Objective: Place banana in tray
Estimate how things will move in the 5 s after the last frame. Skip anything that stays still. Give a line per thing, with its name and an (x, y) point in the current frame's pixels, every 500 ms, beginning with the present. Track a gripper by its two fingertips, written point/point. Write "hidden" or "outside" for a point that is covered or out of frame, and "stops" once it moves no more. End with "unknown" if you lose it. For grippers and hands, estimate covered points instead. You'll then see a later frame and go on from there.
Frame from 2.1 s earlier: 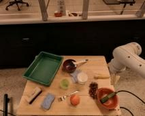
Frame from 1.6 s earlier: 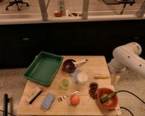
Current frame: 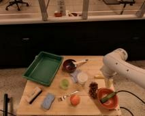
pale yellow banana: (102, 77) (102, 77) (102, 77) (102, 77) (102, 77) (102, 77) (102, 77) (102, 77) (102, 77) (100, 76) (96, 75)
robot's right gripper: (109, 87)/(103, 71) (107, 88)/(100, 72) (106, 87)/(99, 72) (105, 86)/(98, 72) (105, 81)/(99, 67) (105, 81)/(100, 68) (105, 83)/(102, 70) (105, 83)/(101, 70) (104, 83)/(101, 72) (103, 80)/(102, 76) (104, 76)/(104, 75)

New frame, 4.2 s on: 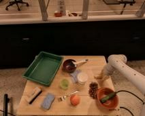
pale yellow banana: (102, 77) (98, 76) (95, 74) (92, 73) (88, 72) (85, 71) (81, 69) (78, 68) (75, 67) (73, 67) (71, 67)
robot's right gripper: (103, 82)/(101, 73) (104, 78)/(103, 77) (104, 75)/(103, 74) (102, 73)/(102, 72) (98, 71)/(98, 71) (93, 71)/(92, 70) (85, 70)/(85, 69) (80, 69)/(79, 68) (74, 68)/(74, 67) (71, 66)/(70, 66) (68, 65)/(68, 65)

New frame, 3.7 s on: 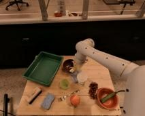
pale yellow banana: (76, 67) (74, 67) (72, 67) (70, 67) (68, 67) (66, 67) (64, 66) (62, 66) (60, 66) (58, 66) (56, 66)
robot's right gripper: (77, 69)/(76, 68) (73, 67)/(73, 67) (70, 66)/(69, 66) (68, 65)/(67, 64) (63, 64)/(63, 64) (61, 64)/(61, 63) (59, 64)/(59, 64) (58, 65)/(58, 64) (57, 65)/(57, 65) (56, 66)/(56, 65) (56, 66)/(55, 66)

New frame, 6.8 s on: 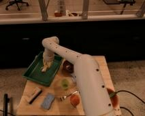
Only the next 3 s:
pale yellow banana: (47, 67) (46, 68) (50, 70) stops
robot's right gripper: (48, 68)/(46, 66) (51, 70)/(41, 65) (52, 71)/(40, 64) stops

